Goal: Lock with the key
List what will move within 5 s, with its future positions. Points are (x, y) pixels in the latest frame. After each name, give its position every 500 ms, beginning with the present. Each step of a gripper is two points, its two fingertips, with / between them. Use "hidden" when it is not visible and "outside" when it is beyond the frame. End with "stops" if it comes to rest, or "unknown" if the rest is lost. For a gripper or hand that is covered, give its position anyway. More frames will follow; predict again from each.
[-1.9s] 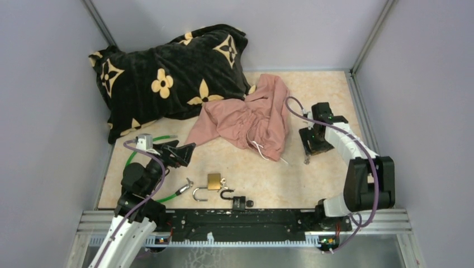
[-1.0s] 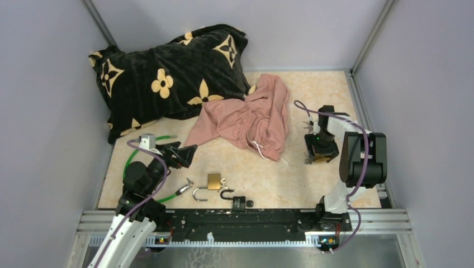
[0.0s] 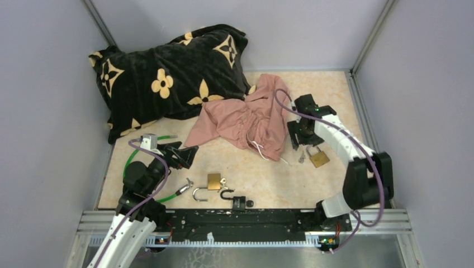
black padlock: (235, 201) (235, 201) (235, 201) (235, 200) (239, 184) (240, 187) (240, 187) (239, 180) (239, 172) (239, 167) (239, 162)
robot's left gripper: (181, 142)/(197, 145) (172, 135)/(190, 141) (172, 137)/(189, 143) (173, 137)/(190, 143) (174, 136)/(192, 146) (181, 140)/(197, 153) (187, 142)/(202, 157) (202, 154)/(207, 170) (228, 162)/(226, 183) (229, 162)/(229, 168) (228, 162)/(228, 162)
robot's right gripper: (297, 149)/(312, 145) (231, 194)/(246, 188) (231, 204)/(245, 200) (238, 200)/(248, 197) (244, 186)/(257, 178) (248, 192)/(264, 183) (244, 190)/(258, 183) (247, 187)/(256, 183) (240, 173)/(250, 170) (239, 172)/(248, 168) (230, 173)/(250, 163)

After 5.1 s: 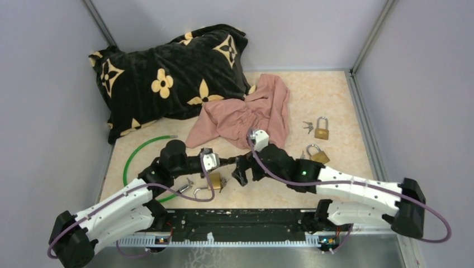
black padlock: (239, 161) (238, 166) (237, 170) (236, 172) (237, 173) (237, 173) (237, 170) stops
robot's left gripper: (228, 162)/(228, 162) (227, 167)/(227, 167) (226, 168)/(226, 168) (225, 169)/(225, 170) (225, 168)/(225, 176) (226, 173)/(226, 175) (227, 168)/(227, 168) (226, 168)/(226, 168) (227, 166)/(227, 166) (228, 163)/(228, 163) (229, 170)/(229, 170)
robot's right gripper: (233, 173)/(251, 162) (244, 175)/(252, 154) (234, 174)/(236, 163) (233, 172)/(234, 166) (234, 173)/(236, 168) (235, 174)/(236, 168) (234, 179)/(238, 159) (234, 172)/(236, 164) (230, 168)/(231, 162) (230, 161)/(231, 155) (236, 175)/(239, 161)

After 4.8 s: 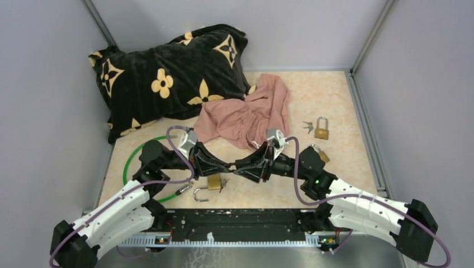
black padlock: (238, 167) (239, 172) (239, 171) (238, 168) (238, 163) (239, 158) (239, 154) (237, 159) (235, 166) (232, 171) (219, 155)
robot's left gripper: (229, 168)/(229, 168) (228, 173)/(228, 173) (228, 171)/(228, 171) (230, 167)/(230, 167) (232, 163)/(232, 163) (235, 156)/(235, 156) (237, 149)/(237, 149) (231, 162)/(231, 162) (228, 168)/(228, 168) (227, 168)/(227, 168) (214, 153)/(214, 153)
robot's right gripper: (235, 169)/(236, 162) (237, 179)/(242, 158) (234, 173)/(235, 167) (233, 170)/(234, 164) (232, 166)/(233, 160) (233, 159)/(235, 154) (232, 152)/(234, 147) (236, 175)/(242, 155) (245, 179)/(249, 166) (244, 177)/(244, 176) (258, 167)/(258, 167)

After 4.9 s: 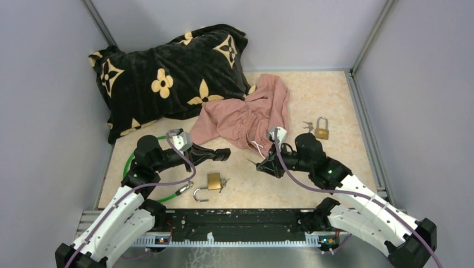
black padlock: (218, 155) (219, 161) (219, 161) (220, 160) (223, 162) (227, 164) (243, 169) (258, 175) (274, 181) stops
black-headed key: (255, 164) (263, 180) hidden hidden hidden hidden hidden hidden (264, 181) stops
robot's left gripper: (215, 154)/(215, 154) (215, 158)/(215, 158) (215, 156)/(215, 156) (216, 156)/(216, 156) (216, 157)/(216, 157) (216, 158)/(217, 158) (208, 146)/(216, 154) (206, 145)/(215, 153) (205, 145)/(215, 153) (192, 139)/(204, 141) (153, 132)/(171, 126)
robot's right gripper: (257, 167)/(257, 167) (262, 184)/(263, 184) (256, 176)/(273, 179) (222, 176)/(232, 152) (220, 165)/(227, 143) (222, 164)/(226, 150) (258, 170)/(270, 164) (276, 190)/(289, 187) (268, 186)/(289, 180) (236, 167)/(250, 163) (205, 181)/(220, 175)

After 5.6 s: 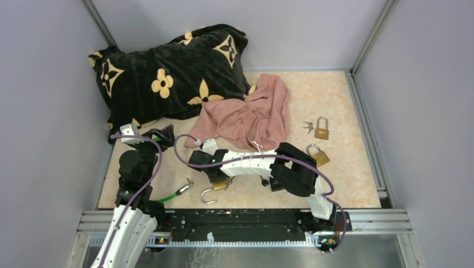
long-shackle brass padlock: (215, 187) (235, 184) (245, 181) (245, 181) (243, 184) (238, 180) (233, 173) (232, 171) (231, 169) (232, 166) (232, 165)
silver keys on ring: (229, 182) (249, 181) (260, 180) (260, 181) (258, 187) (253, 185) (250, 175) hidden hidden hidden hidden
robot's left gripper: (152, 130)/(170, 124) (200, 141)/(207, 152) (226, 175)/(230, 186) (236, 187)/(238, 190) (237, 186)/(237, 186) (225, 173)/(225, 173) (222, 176)/(222, 176) (222, 173)/(222, 173) (223, 172)/(223, 172) (226, 169)/(226, 169) (233, 165)/(233, 165)
robot's right gripper: (217, 177)/(222, 174) (236, 171)/(246, 169) (246, 170)/(255, 169) (246, 170)/(256, 170) (238, 173)/(257, 167) (242, 180)/(251, 159) (233, 179)/(235, 167) (231, 176)/(231, 172) (229, 175)/(229, 171) (229, 172)/(230, 168) (226, 176)/(227, 173)

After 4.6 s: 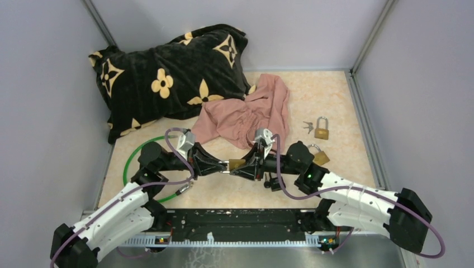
long-shackle brass padlock: (233, 165) (232, 165) (230, 168) (228, 172) (228, 172) (229, 172) (223, 160) (218, 150) (218, 156) (218, 160) (218, 161)
silver keys on ring: hidden hidden (244, 177) (243, 182) (242, 182) (243, 183) (248, 179) (253, 178) (237, 180) (227, 181) (227, 181)
robot's left gripper: (228, 168)/(228, 168) (233, 165)/(233, 165) (227, 164)/(227, 164) (226, 167)/(226, 167) (226, 168)/(226, 168) (226, 168)/(226, 168) (226, 168)/(226, 168) (215, 147)/(215, 147) (216, 154)/(216, 154) stops
robot's right gripper: (228, 171)/(229, 168) (228, 176)/(229, 173) (246, 184)/(250, 167) (239, 181)/(241, 174) (235, 181)/(237, 172) (239, 182)/(240, 178) (238, 179)/(238, 179) (252, 176)/(253, 175) (236, 181)/(237, 181) (228, 175)/(244, 169) (225, 172)/(237, 149)

